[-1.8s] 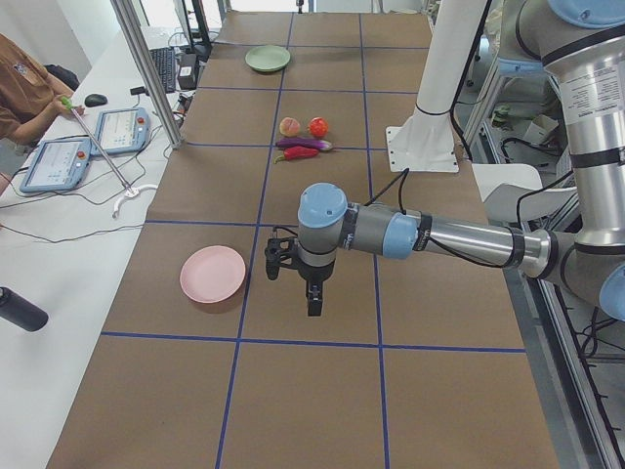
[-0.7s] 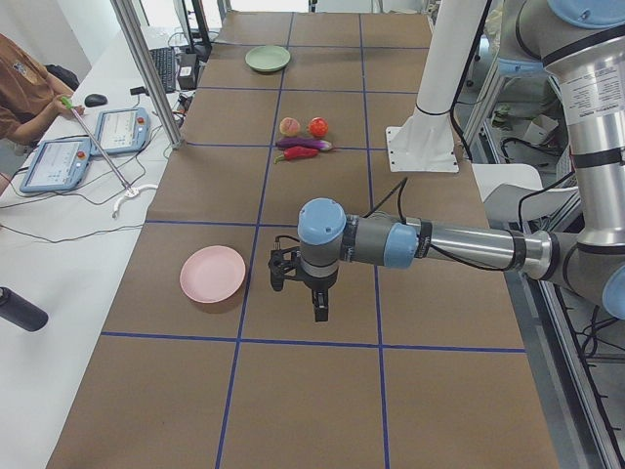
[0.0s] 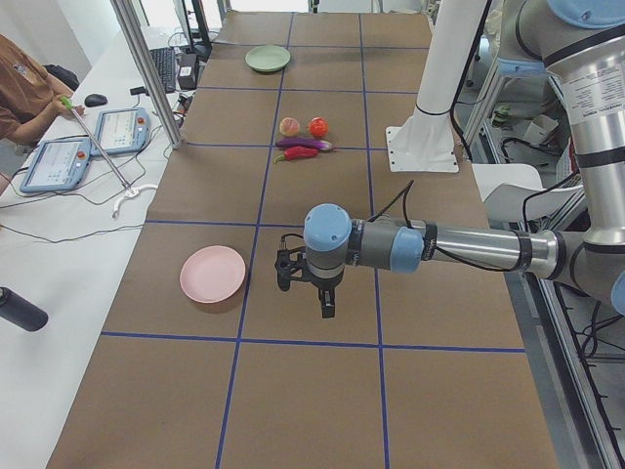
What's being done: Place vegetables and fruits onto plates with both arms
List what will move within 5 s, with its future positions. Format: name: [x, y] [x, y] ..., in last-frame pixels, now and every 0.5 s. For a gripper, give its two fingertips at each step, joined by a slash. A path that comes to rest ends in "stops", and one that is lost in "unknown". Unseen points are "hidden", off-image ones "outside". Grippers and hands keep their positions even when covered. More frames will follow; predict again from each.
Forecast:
red chili pepper: [297, 153] hidden hidden hidden [297, 153] [295, 152] [291, 150] [278, 164] [238, 218] [217, 249] [203, 270]
robot's left gripper: [325, 310]/[323, 276] [308, 265]/[306, 235] [301, 203]/[296, 179] [300, 171]/[295, 151] [302, 160]/[296, 144] [305, 160]/[300, 147] [301, 155]/[300, 151] [292, 160]/[291, 154] [249, 217]/[246, 211] [213, 261]/[209, 255] [209, 271]/[200, 254]
robot's right gripper: [315, 15]/[312, 10] [316, 16]/[314, 13] [315, 20]/[314, 18] [316, 32]/[315, 30] [316, 38]/[317, 37] [318, 42]/[319, 41] [318, 44]/[319, 42] [310, 54]/[312, 51] [303, 82]/[307, 79] [298, 107]/[304, 102] [289, 120]/[296, 116]

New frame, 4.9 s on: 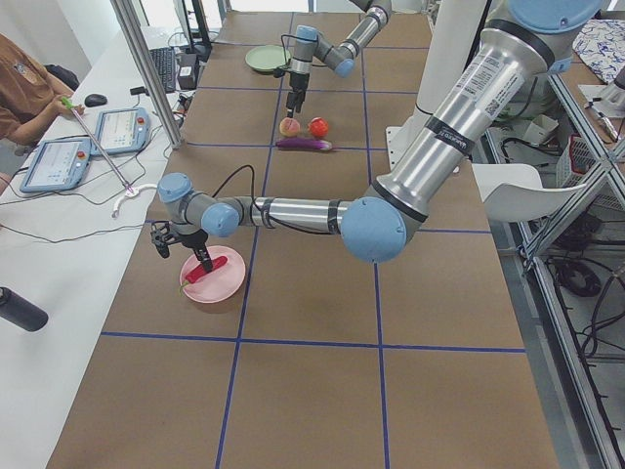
purple eggplant: [304, 144] [304, 144] [304, 144] [304, 144] [304, 144] [304, 144] [304, 144] [304, 144] [300, 139] [297, 133] [267, 169]
peach: [289, 127] [289, 127] [289, 127] [274, 104] [259, 81] [251, 62] [259, 55] [267, 48] stops
robot's left gripper: [208, 270]/[202, 258] [209, 268]/[199, 248] [212, 239]/[200, 219] [254, 184]/[243, 165] [294, 156]/[285, 139] [304, 150]/[296, 134] [304, 149]/[297, 135] [304, 151]/[297, 137] [306, 150]/[300, 138] [299, 140]/[295, 133] [276, 147]/[272, 140]
robot's right gripper: [290, 118]/[297, 113] [287, 125]/[296, 120] [284, 129]/[293, 124] [282, 127]/[290, 124] [257, 94]/[267, 92] [243, 58]/[252, 54] [253, 52]/[260, 45] [264, 51]/[270, 44] [268, 50]/[274, 40] [264, 43]/[270, 35] [266, 44]/[272, 38]

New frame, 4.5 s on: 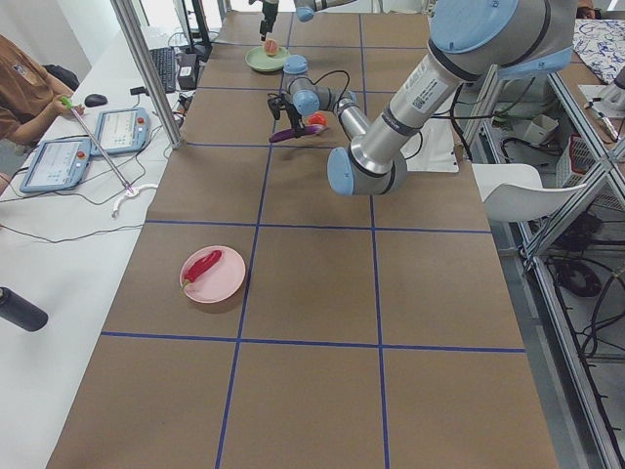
purple eggplant: [297, 133] [265, 172] [233, 211] [201, 250] [203, 269] stops
round red fruit: [316, 123] [316, 124] [316, 124] [316, 125] [316, 125] [316, 125] [316, 125] [316, 125] [311, 120] [303, 112] [295, 104]
robot's left gripper: [297, 139]/[294, 133] [273, 150]/[269, 143] [230, 197]/[223, 191] [207, 251]/[199, 245] [212, 275]/[203, 267] [219, 256]/[200, 239] [220, 235]/[199, 219] [220, 231]/[200, 215] [222, 228]/[201, 212] [223, 225]/[203, 210] [225, 223]/[205, 207]
robot's right gripper: [264, 43]/[270, 35] [266, 45]/[272, 39] [279, 67]/[285, 62] [296, 86]/[303, 82] [304, 92]/[311, 88] [312, 102]/[318, 98] [317, 117]/[325, 112] [315, 121]/[326, 118] [314, 125]/[325, 122] [314, 127]/[323, 124] [302, 116]/[311, 114]

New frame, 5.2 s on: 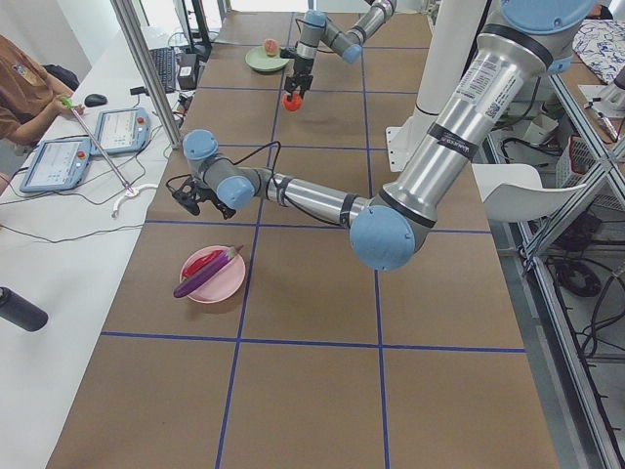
round red fruit: [292, 101] [284, 78] [275, 55] [274, 48] [275, 51] [271, 56] [268, 61] stops
robot's left gripper: [227, 218]/[207, 202] [244, 214]/[227, 194] [260, 251]/[254, 226] [267, 273]/[266, 245] [275, 269]/[274, 241] [283, 273]/[281, 244] [293, 290]/[293, 261] [296, 308]/[298, 277] [298, 323]/[300, 291] [301, 324]/[302, 292] [296, 318]/[298, 286]
robot's right gripper: [288, 102]/[299, 100] [270, 69]/[278, 65] [272, 53]/[276, 46] [278, 53]/[280, 45] [276, 56]/[278, 48] [277, 50]/[280, 42] [294, 30]/[295, 23] [308, 21]/[308, 15] [312, 21]/[312, 15] [312, 18]/[311, 12] [310, 15]/[310, 9]

